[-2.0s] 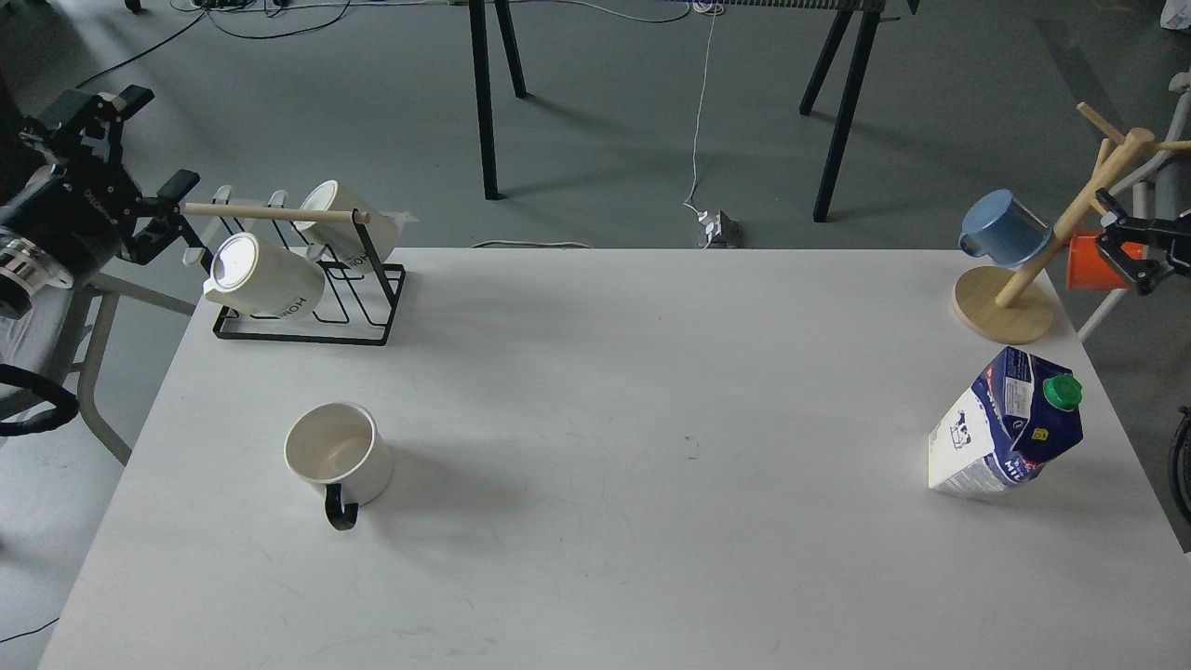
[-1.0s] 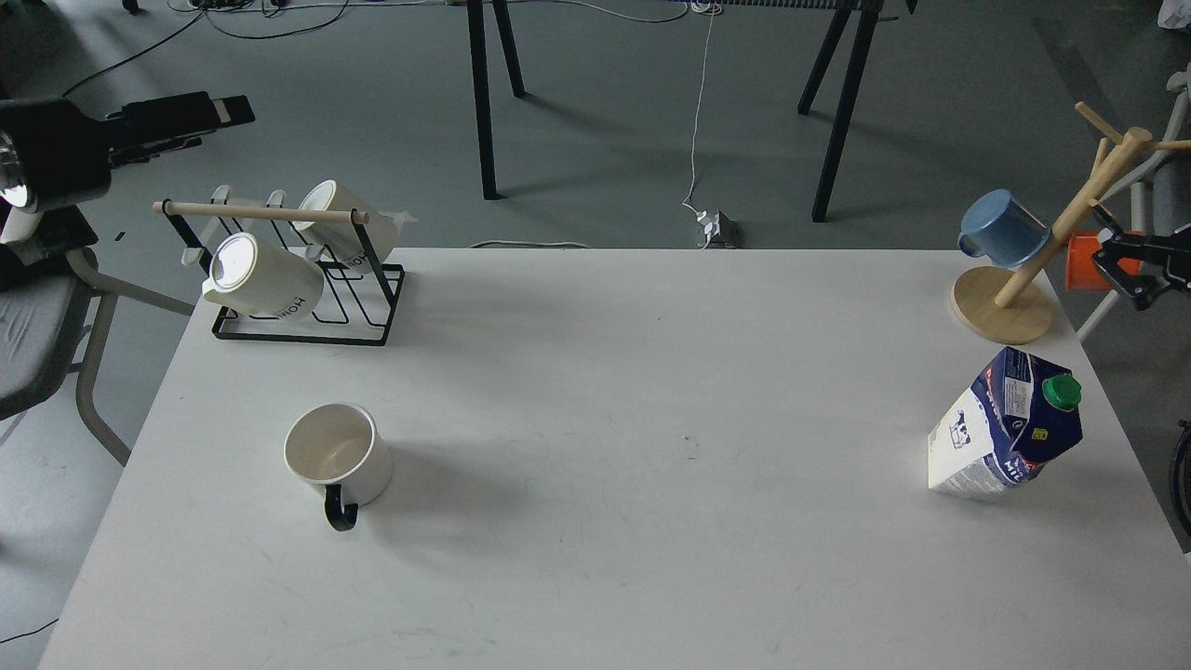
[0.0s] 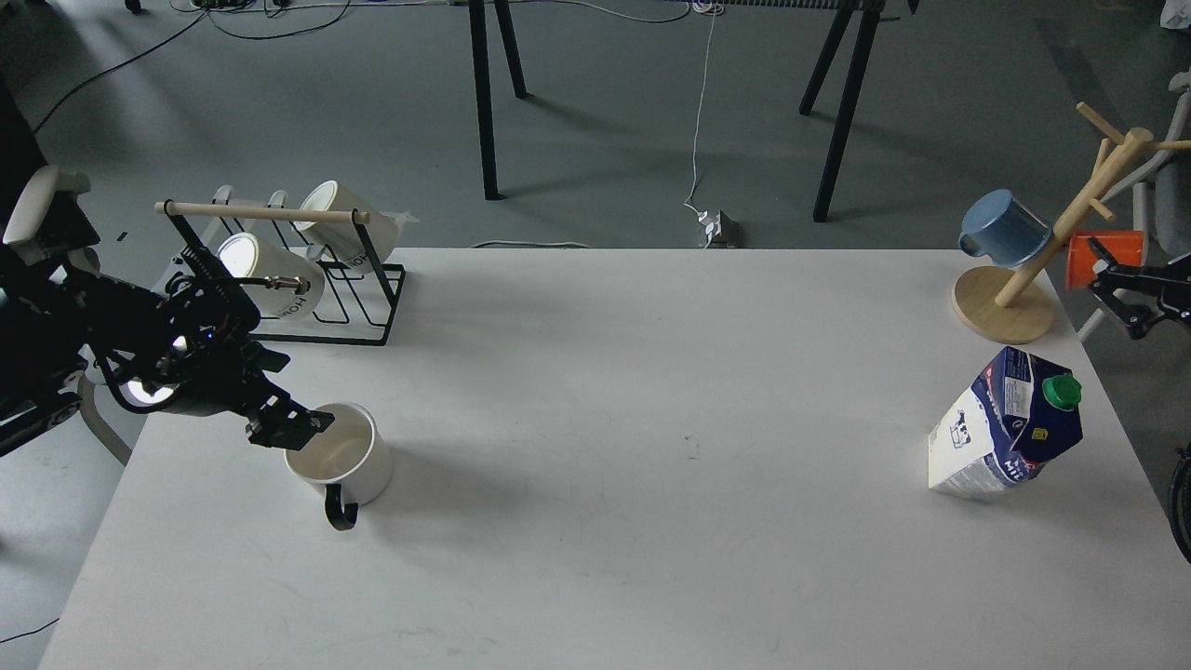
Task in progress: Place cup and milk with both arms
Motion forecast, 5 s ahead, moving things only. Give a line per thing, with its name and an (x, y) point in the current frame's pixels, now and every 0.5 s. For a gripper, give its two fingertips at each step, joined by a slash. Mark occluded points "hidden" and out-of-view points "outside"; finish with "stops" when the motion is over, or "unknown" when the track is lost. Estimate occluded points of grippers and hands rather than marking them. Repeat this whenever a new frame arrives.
white mug with black handle: (341, 460) (341, 460) (341, 460) (351, 454) (336, 449) (475, 396) (635, 444) (640, 482) stops
robot's left gripper: (323, 420)/(281, 367) (338, 441)/(296, 394) (333, 433)/(315, 413) (333, 416)/(333, 416) (316, 415)/(316, 415) (447, 355)/(447, 355) (623, 403)/(623, 403) (632, 448)/(630, 443) (653, 448)/(632, 420) (638, 250)/(598, 256) (387, 65)/(399, 132)
robot's right gripper: (1188, 201)/(1095, 251) (1189, 216)/(1097, 264) outside/(1100, 273) outside/(1101, 287) outside/(1103, 292) outside/(1105, 295) outside/(1108, 297) outside/(1108, 297) outside/(1107, 300) outside/(1127, 217) outside

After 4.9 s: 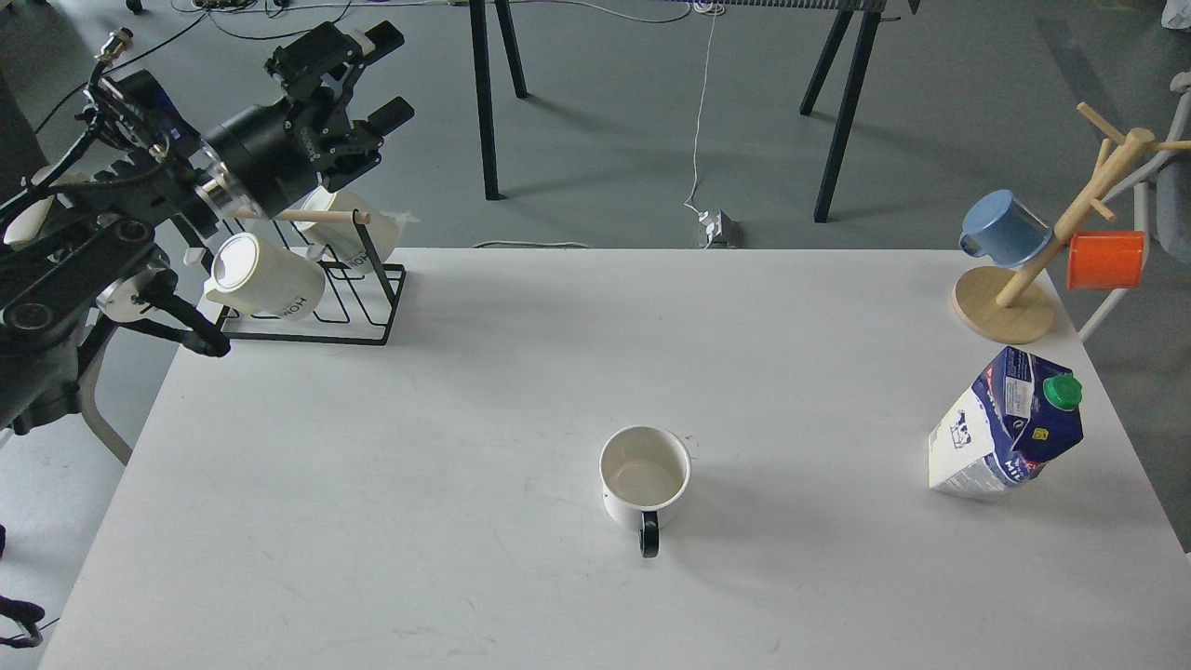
blue and white milk carton with green cap: (1003, 424) (1003, 424) (1003, 424) (995, 421) (994, 421) (988, 417) (844, 370) (768, 404) (759, 424) (762, 439) (766, 454)
robot's left gripper: (398, 53)/(408, 120) (387, 96)/(398, 162) (391, 104)/(401, 169) (390, 109)/(400, 173) (381, 125)/(390, 188) (382, 130)/(391, 193) (386, 140)/(393, 203) (385, 141)/(392, 203) (384, 142)/(391, 204) (381, 146)/(388, 208) (380, 151)/(387, 212)
robot's right gripper: outside outside/(1147, 524) (1090, 494)/(1007, 516) (1014, 445)/(937, 472) (992, 430)/(949, 443) (998, 421)/(971, 429) (865, 371)/(841, 380) (771, 406)/(748, 419) (764, 425)/(740, 440) (761, 448)/(730, 468) (781, 452)/(722, 492)

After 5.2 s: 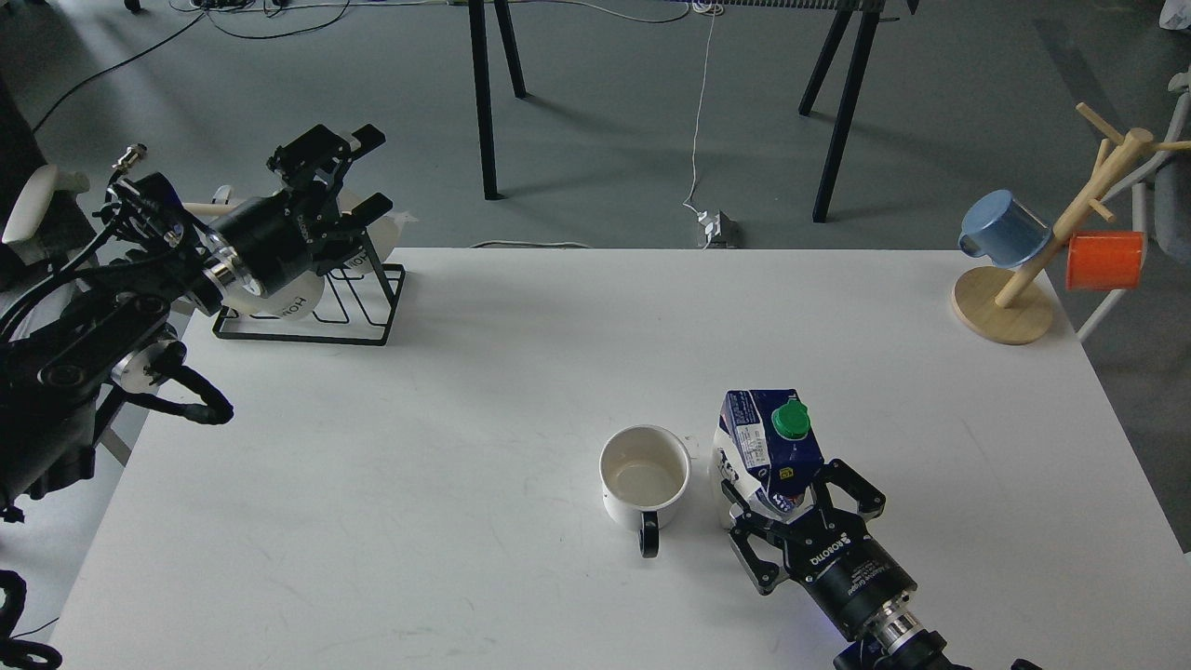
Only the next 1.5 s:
robot's left gripper: (380, 151)/(387, 212) (374, 149)/(381, 210) (374, 149)/(381, 211) (326, 164)/(335, 226)
robot's right gripper: (788, 454)/(720, 499) (802, 480)/(733, 528) (875, 551)/(809, 609) (1176, 305)/(1074, 357)

